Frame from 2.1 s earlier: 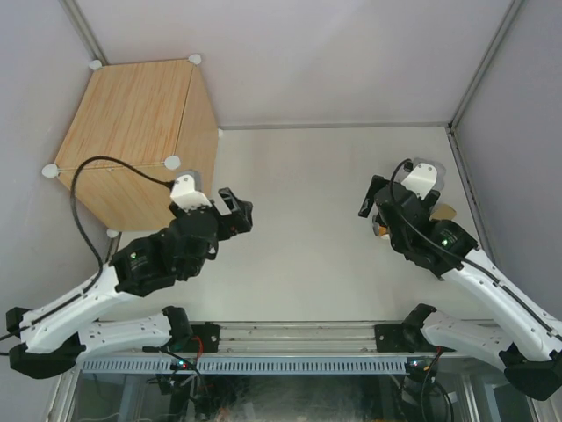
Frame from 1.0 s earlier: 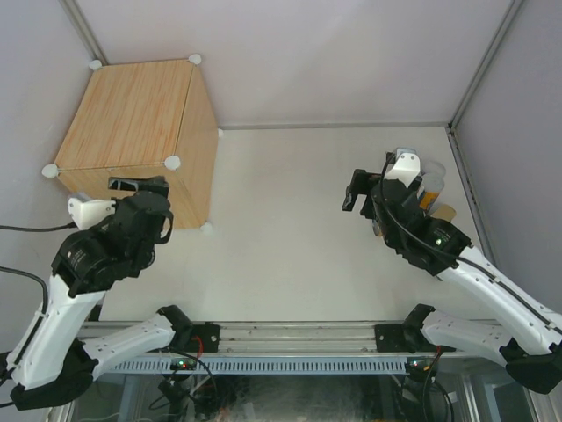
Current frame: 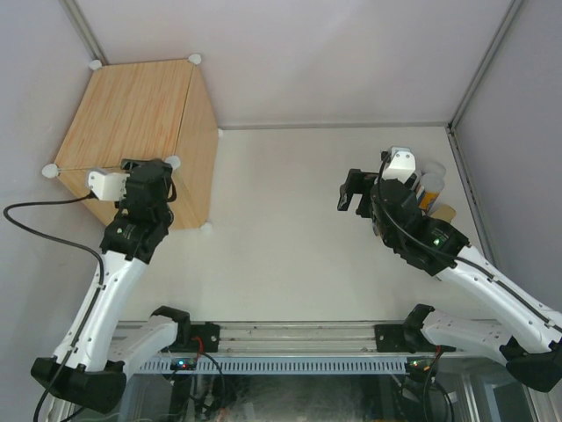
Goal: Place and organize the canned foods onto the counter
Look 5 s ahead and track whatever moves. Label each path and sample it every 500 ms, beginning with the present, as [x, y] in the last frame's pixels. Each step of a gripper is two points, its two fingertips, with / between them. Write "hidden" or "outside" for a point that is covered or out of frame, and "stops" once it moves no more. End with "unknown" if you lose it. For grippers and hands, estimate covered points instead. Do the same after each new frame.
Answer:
robot's left gripper: [151, 183]/[156, 160] [156, 173]/[160, 156] [158, 164]/[160, 155] [159, 162]/[163, 154] [159, 162]/[163, 155] [161, 172]/[169, 154] [165, 178]/[170, 158] [158, 181]/[162, 161] [169, 170]/[172, 156] [174, 163]/[177, 152] [180, 157]/[182, 152]

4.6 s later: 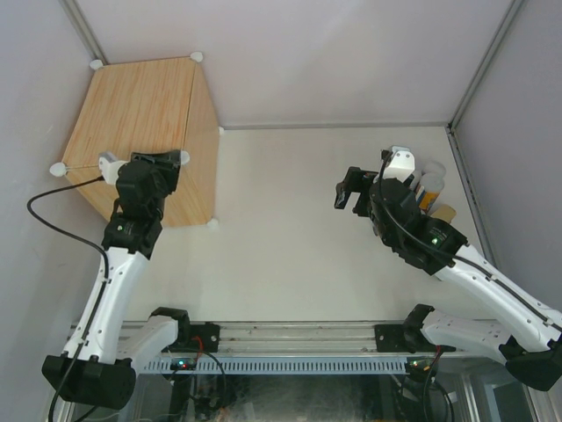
robot's left gripper: [175, 163]/[177, 152] [182, 155]/[182, 153] [182, 154]/[184, 150] [188, 165]/[194, 151] [193, 161]/[199, 147] [194, 155]/[197, 145] [197, 152]/[199, 144] [200, 150]/[201, 145] [202, 150]/[204, 146] [203, 152]/[205, 148] [207, 158]/[209, 154]
robot's right gripper: [338, 186]/[373, 189] [339, 186]/[374, 190] [338, 186]/[373, 190] [336, 187]/[370, 190] [337, 187]/[372, 190] [336, 187]/[371, 190] [333, 186]/[368, 187] [333, 186]/[367, 187] [332, 186]/[367, 187] [329, 186]/[363, 186] [318, 183]/[352, 183]

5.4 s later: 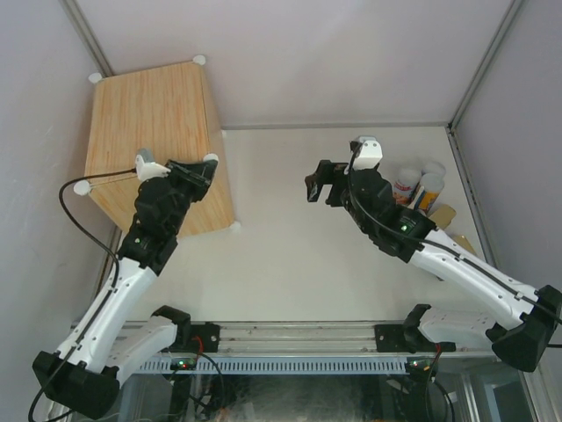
wooden box counter: [158, 150] [159, 157] [159, 159] [159, 159] [159, 159] [159, 160] [161, 164] [165, 167] [172, 166] [186, 164] [200, 161]
robot's left gripper: [213, 166]/[215, 163] [218, 175]/[220, 172] [206, 194]/[216, 181] [170, 200]/[176, 184] [157, 210]/[164, 192] [152, 211]/[160, 194] [149, 212]/[159, 195] [149, 210]/[160, 194] [153, 207]/[164, 192] [153, 203]/[165, 188] [157, 197]/[169, 183]
robot's right gripper: [307, 179]/[339, 178] [294, 177]/[325, 176] [264, 156]/[294, 154] [212, 142]/[241, 139] [200, 158]/[226, 154] [202, 164]/[221, 163] [211, 169]/[230, 169] [221, 168]/[238, 169] [228, 167]/[237, 168] [239, 171]/[248, 172] [246, 177]/[255, 178]

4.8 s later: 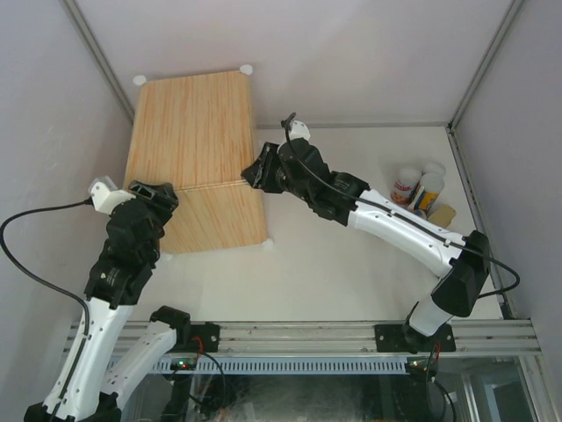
wooden box counter: [198, 163] [206, 158] [207, 154] [199, 149] stops
robot's left gripper: [157, 198]/[168, 184] [160, 190]/[172, 176] [159, 182]/[169, 167] [145, 177]/[154, 161] [143, 176]/[152, 160] [139, 183]/[152, 162] [131, 194]/[146, 170] [120, 202]/[133, 177] [150, 167]/[174, 149] [209, 139]/[245, 131] [263, 127]/[297, 125]
robot's right gripper: [245, 177]/[255, 178] [248, 177]/[257, 178] [244, 176]/[253, 176] [228, 169]/[238, 169] [226, 169]/[236, 169] [224, 169]/[243, 170] [228, 172]/[249, 172] [261, 176]/[282, 174] [354, 171]/[376, 176] [408, 191]/[432, 207] [424, 195]/[449, 217]

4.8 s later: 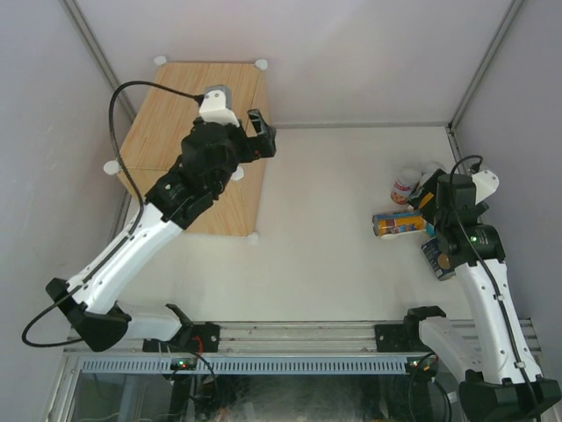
robot's left gripper: [238, 133]/[273, 129] [287, 133]/[318, 134] [292, 133]/[321, 135] [299, 137]/[328, 140] [302, 138]/[332, 143] [303, 140]/[333, 146] [302, 139]/[332, 146] [300, 141]/[330, 148] [291, 139]/[322, 146] [285, 135]/[317, 142] [281, 139]/[312, 146]
robot's right gripper: [420, 195]/[446, 215] [428, 191]/[450, 214] [429, 186]/[449, 208] [426, 180]/[446, 202] [423, 179]/[443, 199] [423, 177]/[442, 196] [421, 180]/[439, 199] [422, 181]/[438, 197] [422, 182]/[439, 196] [425, 177]/[438, 187] [428, 173]/[436, 179]

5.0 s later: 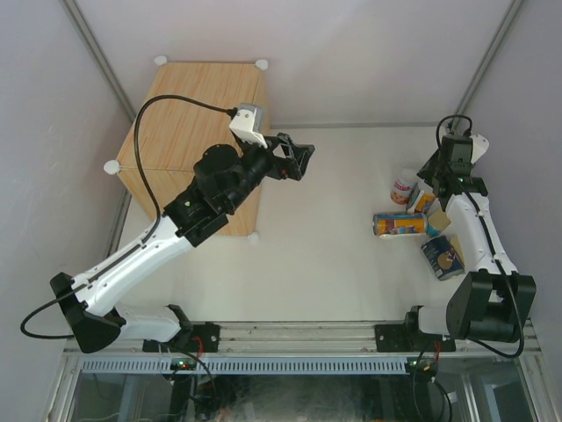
tall orange can with white lid: [425, 195] [425, 195] [425, 195] [425, 195] [425, 195] [423, 194] [420, 195] [416, 196] [407, 195] [385, 197] [347, 206]
robot's left gripper: [281, 139]/[312, 146] [279, 140]/[310, 147] [280, 142]/[312, 150] [281, 144]/[313, 152] [280, 143]/[312, 150] [279, 142]/[311, 148] [276, 139]/[308, 145] [275, 138]/[307, 143] [271, 137]/[303, 143] [266, 140]/[298, 145] [256, 144]/[289, 149]
robot's right gripper: [426, 172]/[438, 181] [416, 175]/[443, 193] [418, 180]/[443, 197] [420, 179]/[444, 196] [421, 181]/[439, 193] [418, 179]/[436, 192] [413, 181]/[432, 193] [410, 183]/[429, 194] [401, 183]/[421, 194] [376, 188]/[396, 196] [330, 193]/[351, 196]

